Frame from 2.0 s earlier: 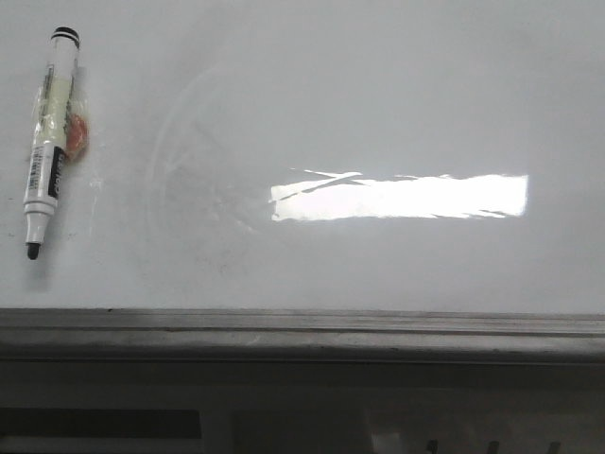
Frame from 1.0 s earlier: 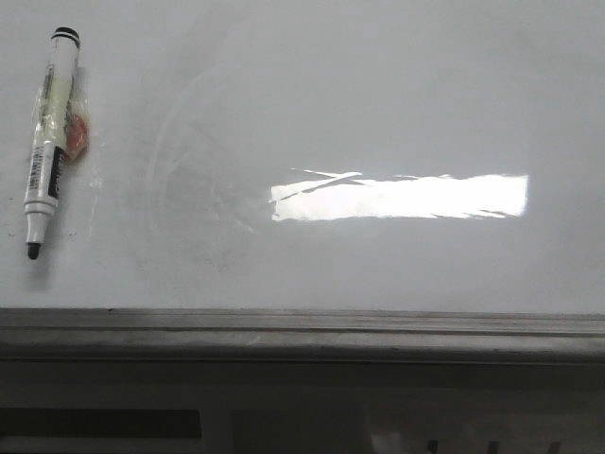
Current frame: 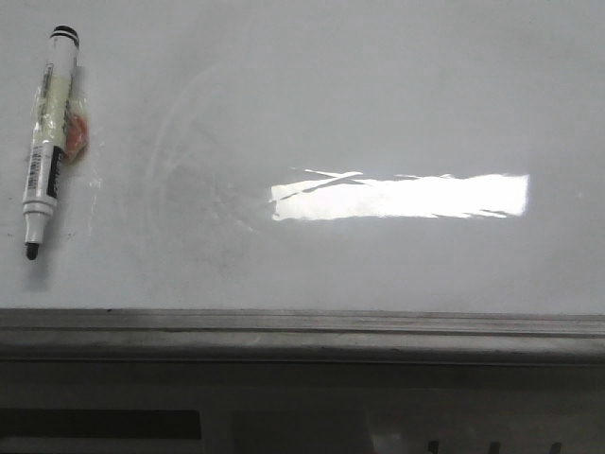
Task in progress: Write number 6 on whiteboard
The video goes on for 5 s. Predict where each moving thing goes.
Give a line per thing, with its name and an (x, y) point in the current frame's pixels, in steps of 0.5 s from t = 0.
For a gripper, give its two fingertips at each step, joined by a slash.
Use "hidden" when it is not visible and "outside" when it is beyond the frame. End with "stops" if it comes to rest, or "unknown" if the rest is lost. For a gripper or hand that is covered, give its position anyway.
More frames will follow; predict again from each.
white marker with taped red magnet: (52, 140) (52, 140) (52, 140) (52, 140) (52, 140) (52, 140) (52, 140) (74, 135) (176, 148) (243, 185) (253, 167)
left gripper: outside outside outside outside outside outside (108, 185)/(19, 175) (93, 189)/(48, 180) (160, 228)/(134, 204) (195, 282)/(175, 232) (204, 268)/(184, 217)

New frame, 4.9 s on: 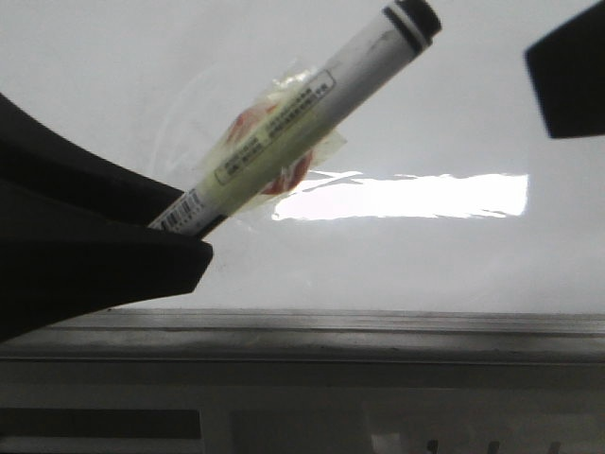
white marker with taped red magnet: (253, 166) (253, 167) (245, 156) (242, 100) (245, 25) (254, 85) (247, 139) (226, 98) (192, 96) (178, 95) (139, 114)
left gripper: (204, 268)/(183, 217) (205, 270)/(184, 219) (200, 257)/(174, 201) (178, 204)/(142, 136) outside outside outside (26, 76)/(0, 47) (153, 150)/(123, 102) (172, 175)/(140, 137) (137, 188)/(101, 166)
right gripper: (539, 95)/(600, 99) (243, 119)/(326, 115) (254, 137)/(288, 133) (251, 97)/(288, 99) outside outside (251, 105)/(292, 112) (238, 51)/(280, 65) (203, 42)/(253, 58) (179, 28)/(263, 49) (179, 18)/(278, 40)

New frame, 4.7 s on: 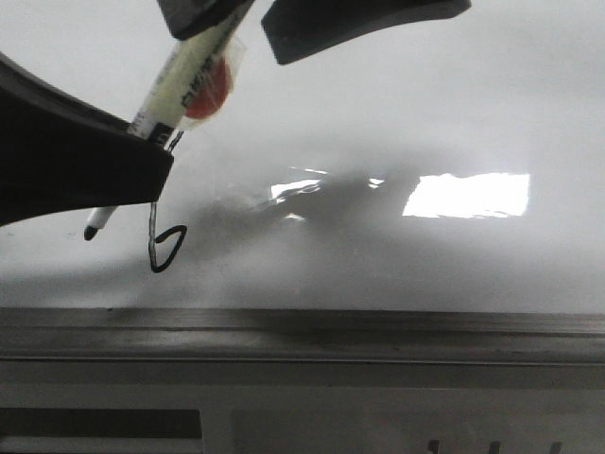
white marker with taped red magnet: (176, 93) (114, 128) (52, 163) (41, 170) stops
left gripper: (165, 178)/(132, 148) (119, 195)/(81, 179) (72, 212)/(29, 209) outside outside outside outside outside outside outside outside
right gripper: (172, 21)/(272, 43) (184, 16)/(283, 37) (196, 10)/(293, 31) outside outside outside outside outside outside outside outside

